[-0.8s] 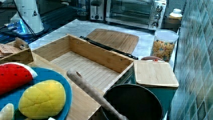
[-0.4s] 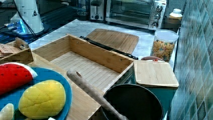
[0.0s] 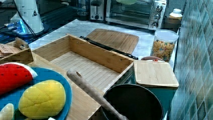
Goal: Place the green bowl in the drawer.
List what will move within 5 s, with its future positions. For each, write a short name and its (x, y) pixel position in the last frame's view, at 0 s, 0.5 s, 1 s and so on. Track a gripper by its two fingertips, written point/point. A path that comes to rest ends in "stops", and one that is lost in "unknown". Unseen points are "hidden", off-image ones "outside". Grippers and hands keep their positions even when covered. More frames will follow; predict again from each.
green bowl: (126, 0) (117, 8) (108, 16) (100, 23) (92, 30) (86, 40) (81, 51) (76, 60) (76, 63) (76, 66) (76, 67)
robot gripper: outside outside (97, 8)/(99, 9) (89, 17)/(91, 17) (80, 25)/(83, 26) (75, 37)/(77, 38) (70, 50)/(73, 51) (67, 61)/(69, 62) (67, 64)/(70, 65) (68, 67)/(70, 68) (67, 67)/(71, 69)

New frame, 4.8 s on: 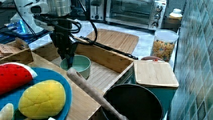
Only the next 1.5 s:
robot gripper: (68, 68)/(70, 70) (66, 66)/(72, 69) (65, 63)/(74, 69) (63, 61)/(76, 68)

